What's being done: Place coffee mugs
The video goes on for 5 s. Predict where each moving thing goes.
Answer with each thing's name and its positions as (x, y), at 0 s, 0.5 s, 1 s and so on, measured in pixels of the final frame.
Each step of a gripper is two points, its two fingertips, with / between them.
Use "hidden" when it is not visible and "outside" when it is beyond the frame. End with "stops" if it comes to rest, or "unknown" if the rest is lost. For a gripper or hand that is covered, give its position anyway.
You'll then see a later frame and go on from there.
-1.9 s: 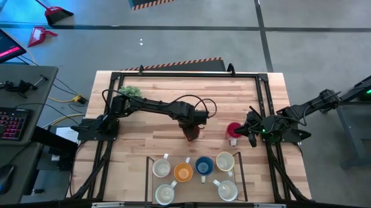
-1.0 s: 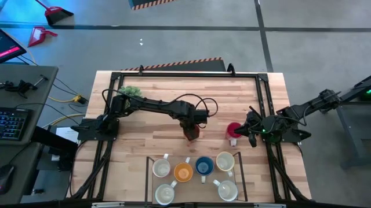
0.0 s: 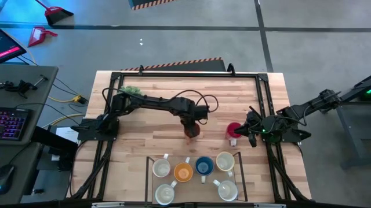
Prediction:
terracotta mug: (192, 132) (190, 135) (192, 152) (195, 175) (197, 189) (198, 197) (197, 199) (196, 196) (195, 195) (194, 193) (193, 192)
robot's left gripper: (189, 124)/(190, 125) (188, 121)/(188, 121) (186, 138)/(186, 138) (190, 161)/(190, 161) (194, 177)/(194, 177) (196, 187)/(196, 187) (197, 188)/(197, 188) (195, 183)/(195, 183) (194, 185)/(194, 185) (193, 185)/(193, 185) (190, 182)/(190, 182)

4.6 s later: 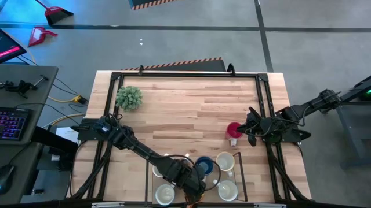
robot's left gripper: (192, 184)/(192, 184) (189, 182)/(189, 182) (188, 182)/(188, 183) (187, 183)/(187, 184) (187, 182)/(188, 183) (188, 182)/(188, 182) (188, 181)/(190, 183) (189, 181)/(190, 184) (190, 178)/(191, 181) (193, 174)/(194, 177) (192, 153)/(193, 156)

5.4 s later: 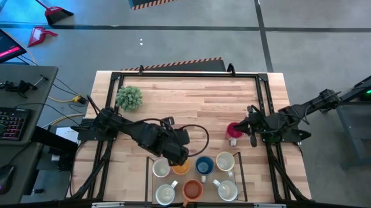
robot's left gripper: (180, 137)/(181, 140) (157, 119)/(158, 122) (153, 117)/(153, 120) (158, 120)/(158, 122) stops
robot's right gripper: (232, 129)/(232, 128) (236, 115)/(236, 114) (230, 115)/(230, 114) (224, 116)/(224, 116) (219, 133)/(219, 131) (214, 145)/(215, 139) (208, 156)/(209, 150) (205, 158)/(206, 152) (205, 159)/(206, 155) (205, 158)/(205, 158) (202, 155)/(202, 155)

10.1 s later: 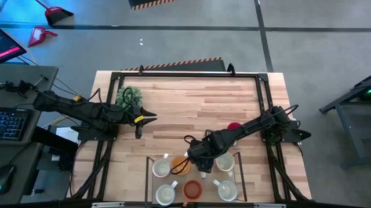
robot's right gripper: (203, 153)/(203, 153) (202, 155)/(202, 155) (203, 156)/(203, 156) (207, 157)/(207, 157) (209, 159)/(209, 159) (208, 160)/(208, 160) (207, 160)/(207, 160) (206, 161)/(208, 160) (203, 160)/(205, 157) (204, 154)/(206, 151) (197, 158)/(198, 154)

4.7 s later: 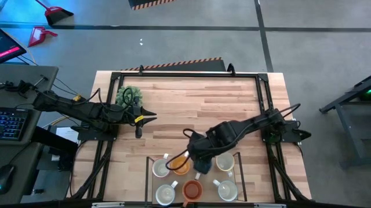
robot's right gripper: (201, 156)/(203, 153) (199, 162)/(200, 158) (200, 177)/(201, 173) (200, 189)/(200, 186) (197, 183)/(198, 181) (197, 181)/(198, 180) (199, 183)/(200, 181) (197, 185)/(197, 183) (195, 182)/(195, 180) (192, 184)/(192, 183) (193, 183)/(193, 183)

